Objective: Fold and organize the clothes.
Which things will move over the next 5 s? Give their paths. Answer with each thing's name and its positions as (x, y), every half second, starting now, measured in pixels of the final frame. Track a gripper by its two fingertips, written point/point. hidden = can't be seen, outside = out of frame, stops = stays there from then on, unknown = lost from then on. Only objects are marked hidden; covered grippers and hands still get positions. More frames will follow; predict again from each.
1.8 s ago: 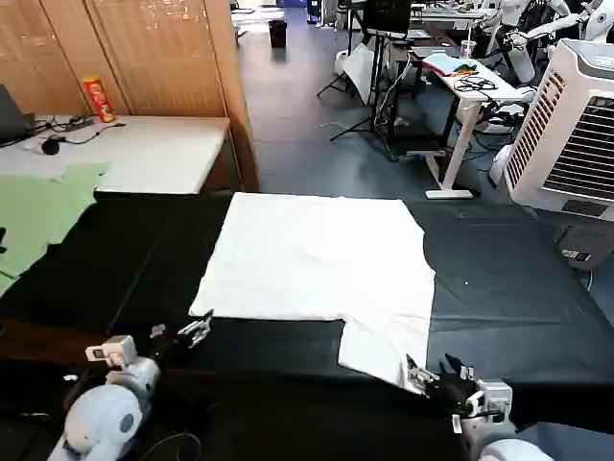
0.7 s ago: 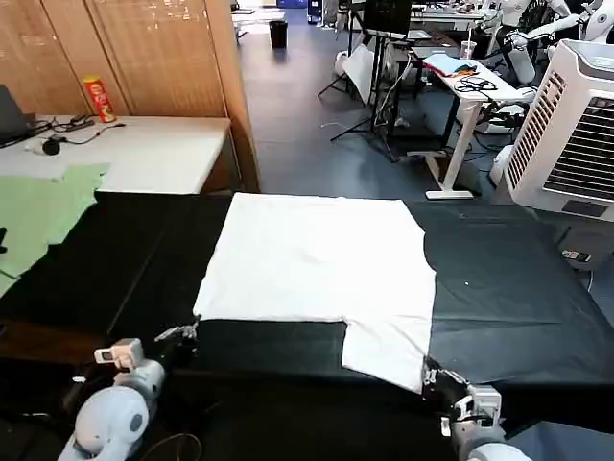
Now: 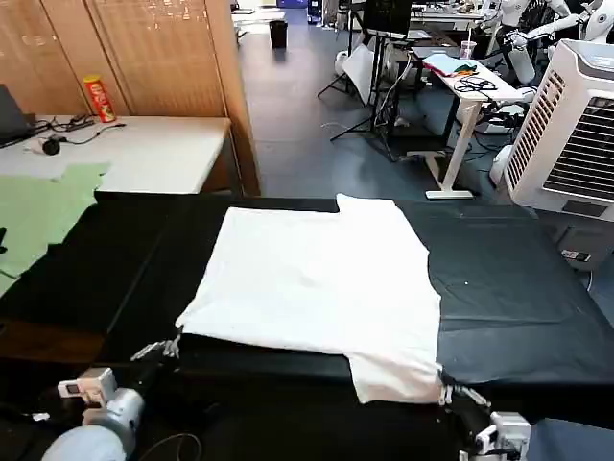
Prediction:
white T-shirt with logo: (324, 293) (321, 273) (319, 264) (317, 257) (316, 257) (316, 257) (315, 259) (311, 275) (307, 291) (303, 303) (303, 303)
robot's left gripper: (184, 325)/(184, 325) (190, 295)/(190, 295) (196, 269)/(196, 269) (183, 265)/(214, 263) (177, 271)/(208, 270) (193, 290)/(211, 289) (200, 297)/(200, 297) (188, 322)/(188, 322) (150, 347)/(186, 347) (135, 341)/(173, 340) (164, 264)/(195, 261)
robot's right gripper: (436, 345)/(438, 345) (431, 286)/(433, 286) (417, 258)/(419, 258) (397, 256)/(425, 256) (406, 290)/(437, 286) (411, 299)/(428, 298) (422, 303)/(425, 303) (435, 334)/(439, 334) (422, 364)/(457, 362) (416, 339)/(453, 336) (409, 243)/(440, 240)

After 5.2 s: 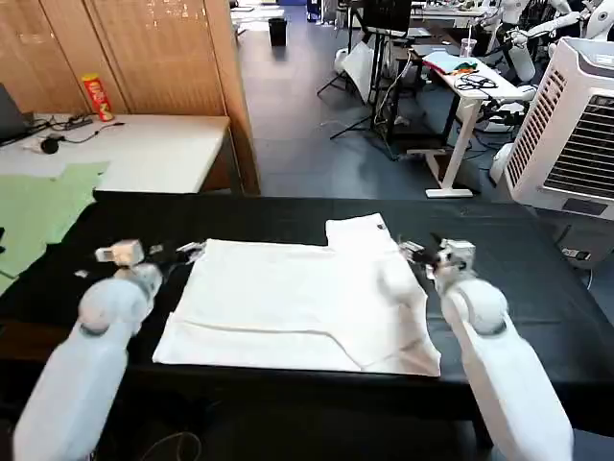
white T-shirt with logo: (303, 303) (303, 303) (303, 303) (303, 303) (300, 302) (296, 301) (293, 313) (293, 321) stops
robot's left gripper: (179, 240)/(208, 238) (193, 238)/(219, 236) (198, 238)/(223, 235) (210, 241)/(213, 241) (204, 236)/(206, 236) (195, 234)/(197, 234) (187, 256)/(190, 256) (171, 288)/(174, 288) (167, 302)/(170, 302) (152, 320)/(186, 319) (146, 295)/(180, 292)
robot's right gripper: (400, 227)/(429, 225) (382, 228)/(407, 227) (378, 233)/(403, 231) (387, 236)/(391, 236) (391, 226)/(393, 226) (394, 224)/(396, 224) (401, 262)/(403, 261) (402, 292)/(405, 291) (404, 304)/(406, 304) (397, 312)/(427, 305) (403, 277)/(435, 273)

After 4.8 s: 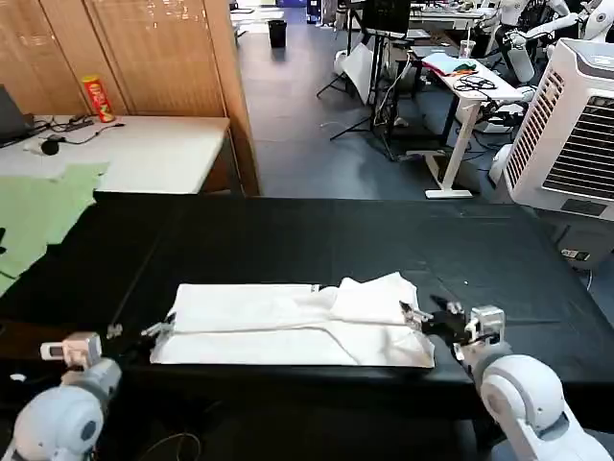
white T-shirt with logo: (293, 325) (293, 325) (293, 325) (292, 324) (288, 320) (288, 320) (289, 321) (289, 321) (279, 318) (267, 316) (252, 314)
robot's left gripper: (145, 318)/(180, 316) (160, 281)/(190, 275) (174, 288)/(198, 283) (186, 286)/(187, 285) (177, 279)/(184, 278) (152, 272)/(183, 269) (155, 292)/(186, 288) (162, 314)/(191, 308) (181, 315)/(182, 315) (139, 294)/(139, 294) (149, 291)/(149, 291)
robot's right gripper: (401, 296)/(433, 290) (390, 264)/(419, 261) (381, 270)/(408, 268) (392, 274)/(395, 273) (396, 269)/(398, 269) (392, 274)/(422, 272) (396, 274)/(428, 273) (395, 275)/(427, 273) (391, 276)/(422, 273) (392, 276)/(424, 274) (391, 282)/(423, 281)

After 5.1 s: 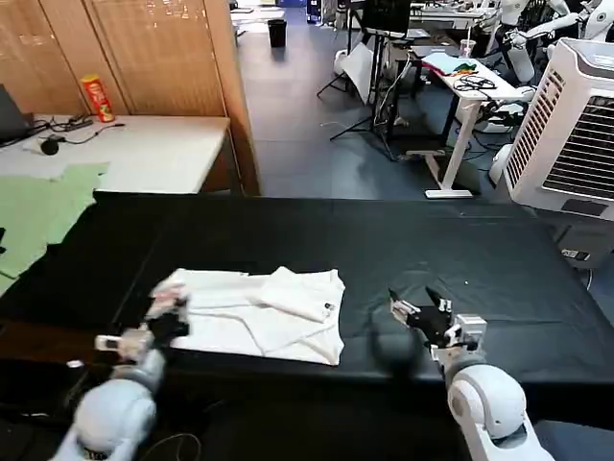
white T-shirt with logo: (249, 313) (272, 314) (285, 316) (288, 316) (289, 316) (291, 317) (291, 317) (289, 316) (276, 309) (223, 279) (170, 250)
robot's left gripper: (174, 294)/(174, 294) (294, 293)/(294, 293) (319, 300)/(319, 300) (320, 296)/(353, 302) (316, 281)/(349, 291) (234, 269)/(267, 276) (224, 288)/(253, 286) (238, 304)/(243, 301) (236, 298)/(236, 298) (158, 264)/(158, 264) (156, 234)/(156, 234)
robot's right gripper: (393, 284)/(425, 283) (403, 288)/(436, 287) (399, 289)/(431, 288) (396, 287)/(428, 285) (374, 282)/(405, 275) (335, 307)/(362, 291) (353, 288)/(385, 277) (353, 286)/(386, 275) (360, 284)/(394, 275) (372, 286)/(406, 278) (366, 292)/(400, 283)

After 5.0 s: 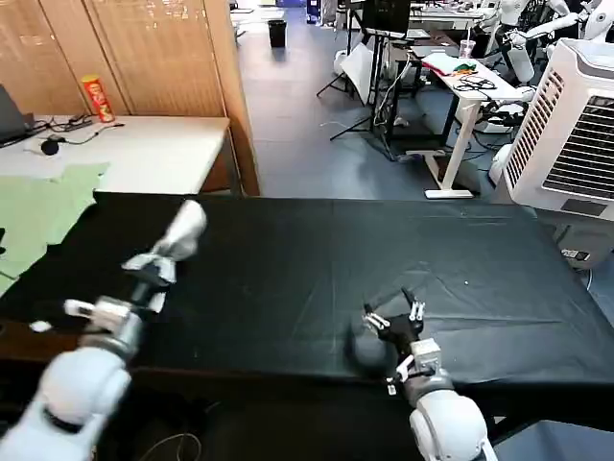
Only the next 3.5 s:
white T-shirt with logo: (170, 250) (207, 283) (222, 297) (232, 294) (248, 291) (257, 290) stops
robot's left gripper: (156, 234)/(156, 234) (245, 270)/(279, 283) (241, 271)/(276, 284) (231, 278)/(265, 289) (221, 285)/(256, 294) (211, 288)/(247, 294) (189, 294)/(226, 297) (154, 343)/(193, 342)
robot's right gripper: (366, 292)/(400, 283) (350, 303)/(382, 295) (298, 304)/(328, 299) (278, 289)/(298, 289) (288, 277)/(290, 277) (317, 264)/(344, 258) (361, 285)/(395, 275) (400, 342)/(440, 337)

